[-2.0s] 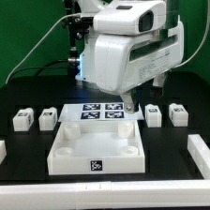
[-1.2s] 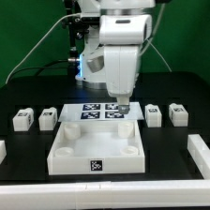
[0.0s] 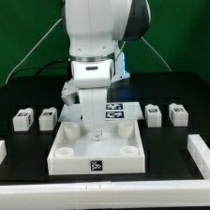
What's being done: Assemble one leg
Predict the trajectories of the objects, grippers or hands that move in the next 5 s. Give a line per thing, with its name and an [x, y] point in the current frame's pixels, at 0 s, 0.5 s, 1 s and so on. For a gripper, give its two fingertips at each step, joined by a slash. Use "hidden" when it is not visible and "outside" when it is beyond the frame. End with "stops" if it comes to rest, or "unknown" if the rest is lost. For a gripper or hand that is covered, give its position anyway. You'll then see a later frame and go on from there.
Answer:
white square tabletop: [97, 147] [97, 147] [113, 150] [129, 153] [145, 156] [152, 160] stops
robot gripper: [97, 139]/[97, 119] [96, 135]/[96, 130] [109, 137]/[109, 132] [122, 140]/[121, 134] [135, 142]/[134, 136] [142, 146]/[141, 141] [143, 147]/[141, 137] [142, 147]/[140, 132] [142, 147]/[138, 126] [160, 131]/[177, 114] [175, 117]/[208, 105]

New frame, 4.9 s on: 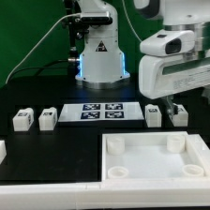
white table leg with tags: [178, 115] [178, 115] [178, 115] [178, 115] [178, 115] [179, 114] [181, 114] [181, 110] [184, 103] [189, 91] [194, 80]
robot gripper: [175, 117]/[208, 104] [174, 115]/[208, 110] [163, 108]/[203, 105] [164, 111]/[203, 109] [165, 115]/[202, 113] [167, 117]/[200, 116] [173, 116]/[190, 116] [173, 112]/[190, 111] [174, 103]/[192, 102] [178, 88]/[198, 86] [181, 73]/[204, 71]

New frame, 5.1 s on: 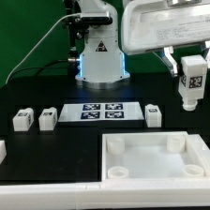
white table leg with tags: [193, 82] [193, 88] [184, 104] [186, 118] [193, 130] [192, 142] [192, 148] [190, 147] stops
robot gripper: [179, 74]/[203, 71] [179, 80]/[204, 76] [169, 95]/[196, 90] [171, 110]/[199, 105] [178, 122]/[206, 117] [178, 134]/[206, 129] [178, 140]/[207, 135] [170, 142]/[208, 135] [167, 143]/[208, 135] [163, 137]/[208, 129] [161, 132]/[208, 124]

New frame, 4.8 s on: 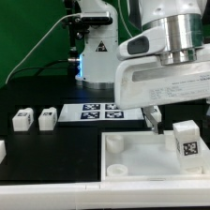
white table leg with tags: [189, 147] [189, 147] [189, 147] [189, 147] [189, 147] [189, 147] [190, 147] [191, 147] [193, 150] stops
robot gripper: [161, 132]/[208, 124] [161, 132]/[208, 125] [161, 127]/[208, 119] [162, 124]/[208, 116] [164, 128]/[208, 119] [166, 133]/[208, 124] [174, 136]/[206, 129] [179, 136]/[203, 132] [179, 134]/[204, 139] [181, 134]/[194, 144] [172, 134]/[205, 147]

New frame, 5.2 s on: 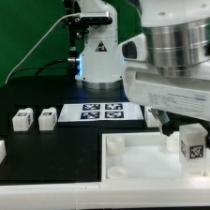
robot gripper: [169, 134]/[208, 148] [170, 140]/[208, 140] [173, 141]/[208, 138] [180, 138]/[203, 144] [185, 138]/[192, 149] [181, 136]/[208, 157] [171, 141]/[208, 149] [173, 141]/[208, 139] [179, 138]/[207, 143] [182, 137]/[206, 147] [178, 137]/[208, 149]

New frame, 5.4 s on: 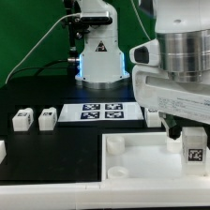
robot gripper: [175, 138]/[208, 151] [169, 144]/[208, 145] [178, 145]/[208, 145] [181, 140]/[202, 150] [183, 139]/[189, 150] [185, 136]/[191, 157] [175, 139]/[206, 155] [165, 144]/[208, 149] [169, 145]/[204, 150] [178, 144]/[197, 153] [184, 143]/[191, 155]

